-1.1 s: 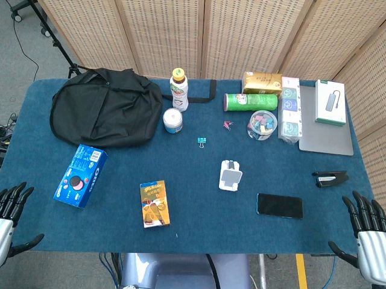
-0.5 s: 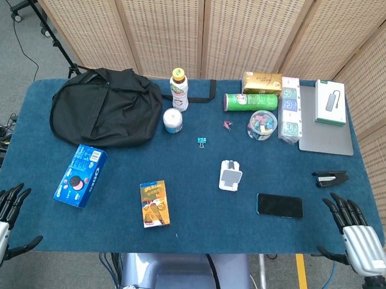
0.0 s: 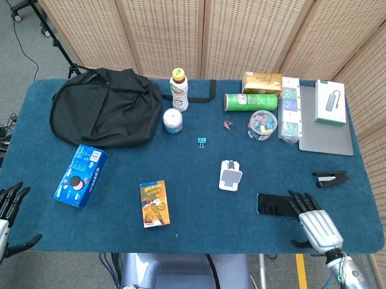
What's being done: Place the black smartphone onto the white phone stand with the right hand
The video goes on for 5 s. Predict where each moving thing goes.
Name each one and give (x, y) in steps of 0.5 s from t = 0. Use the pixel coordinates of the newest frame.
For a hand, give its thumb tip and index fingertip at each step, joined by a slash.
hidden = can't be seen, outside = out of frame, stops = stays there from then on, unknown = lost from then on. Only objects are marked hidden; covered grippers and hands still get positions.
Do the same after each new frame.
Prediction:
black smartphone: (280, 206) (280, 206) (280, 206) (282, 206) (285, 201) (279, 184) (265, 167) (247, 163) (239, 169) (236, 171) (235, 174)
left robot hand: (42, 235)/(30, 187) (42, 233)/(31, 186) (43, 233)/(32, 185) (45, 233)/(34, 185) (45, 233)/(35, 185) (45, 233)/(34, 185) (45, 233)/(34, 185) (45, 233)/(34, 185) (46, 233)/(35, 185) stops
right robot hand: (292, 241)/(288, 199) (276, 229)/(266, 192) (275, 223)/(267, 192) (278, 220)/(271, 192) (281, 213)/(274, 188) (277, 198)/(266, 178) (268, 179)/(244, 170) (255, 172)/(222, 173) (248, 173)/(220, 173) (246, 174)/(220, 172) (246, 177)/(220, 173)

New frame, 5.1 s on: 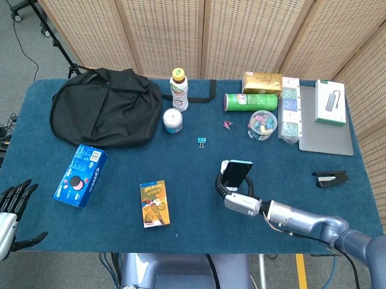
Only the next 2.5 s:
right robot hand: (246, 177)/(220, 173) (246, 178)/(219, 175) (245, 179)/(218, 174) (250, 170)/(225, 169) (260, 148)/(245, 155) (315, 187)/(316, 147)

